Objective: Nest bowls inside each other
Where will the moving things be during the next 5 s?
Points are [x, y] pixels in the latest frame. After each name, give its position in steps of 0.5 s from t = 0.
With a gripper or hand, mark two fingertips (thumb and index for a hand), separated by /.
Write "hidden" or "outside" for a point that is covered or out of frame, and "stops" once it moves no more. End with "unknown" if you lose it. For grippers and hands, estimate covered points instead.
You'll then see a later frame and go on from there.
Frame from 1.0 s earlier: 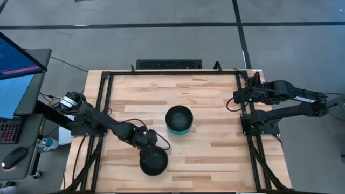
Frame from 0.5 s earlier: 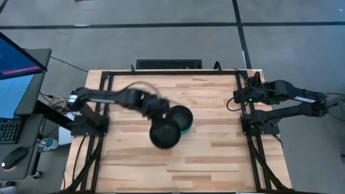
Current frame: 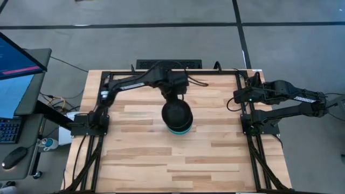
black bowl: [176, 114] [180, 116] [179, 119] [183, 121] stops
human hand: outside outside outside outside outside outside outside [1, 167]/[4, 170] [17, 149]/[24, 156] [17, 151]/[21, 159] [17, 151]/[21, 159]
robot's left gripper: [175, 101]/[175, 101] [179, 104]/[179, 104] [178, 107]/[178, 107] [184, 107]/[184, 108] [202, 76]/[202, 79] [150, 65]/[150, 67] [119, 78]/[120, 79] [116, 84]/[116, 85] [124, 88]/[125, 90] [131, 97]/[132, 98] [131, 97]/[132, 99]
robot's right gripper: [238, 91]/[248, 88] [239, 91]/[250, 88] [240, 91]/[250, 88] [240, 89]/[250, 86] [244, 65]/[254, 62] [267, 63]/[270, 54] [255, 74]/[260, 65] [232, 90]/[236, 82] [220, 95]/[225, 89] stops

